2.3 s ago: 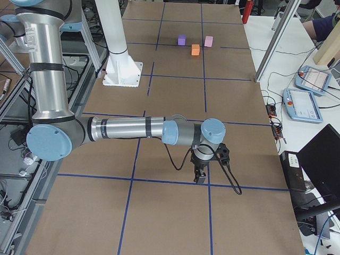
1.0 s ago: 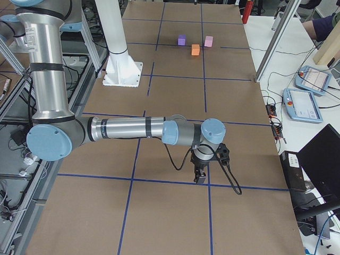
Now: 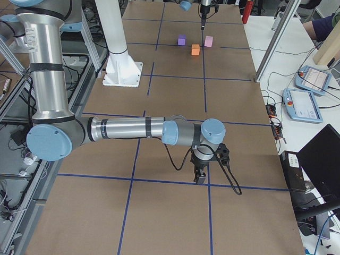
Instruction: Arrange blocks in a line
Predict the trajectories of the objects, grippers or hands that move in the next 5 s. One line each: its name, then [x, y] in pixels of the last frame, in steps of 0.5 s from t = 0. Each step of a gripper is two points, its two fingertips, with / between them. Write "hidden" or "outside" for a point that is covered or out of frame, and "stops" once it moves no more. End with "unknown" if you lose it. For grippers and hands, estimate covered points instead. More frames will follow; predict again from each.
orange block: [195, 50] [195, 50] [195, 50] [195, 50] [195, 50] [195, 50] [195, 50] [196, 49] [197, 40] [198, 36] [196, 37]
left gripper: [202, 30]/[203, 27] [196, 41]/[197, 38] [196, 45]/[196, 41] [197, 47]/[197, 43] [196, 49]/[197, 45] [196, 50]/[196, 47] [196, 51]/[196, 48] [196, 50]/[196, 47] [197, 42]/[197, 39] [197, 38]/[198, 34] [196, 39]/[196, 35]

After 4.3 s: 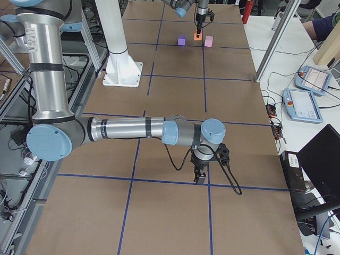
left gripper: [198, 37]/[198, 34] [197, 38]/[197, 35] [195, 39]/[195, 36] [196, 40]/[196, 37] [196, 41]/[196, 37] [197, 42]/[197, 38] [197, 42]/[197, 38] [197, 42]/[197, 38] [197, 41]/[197, 38] [198, 30]/[199, 27] [200, 20]/[200, 16]

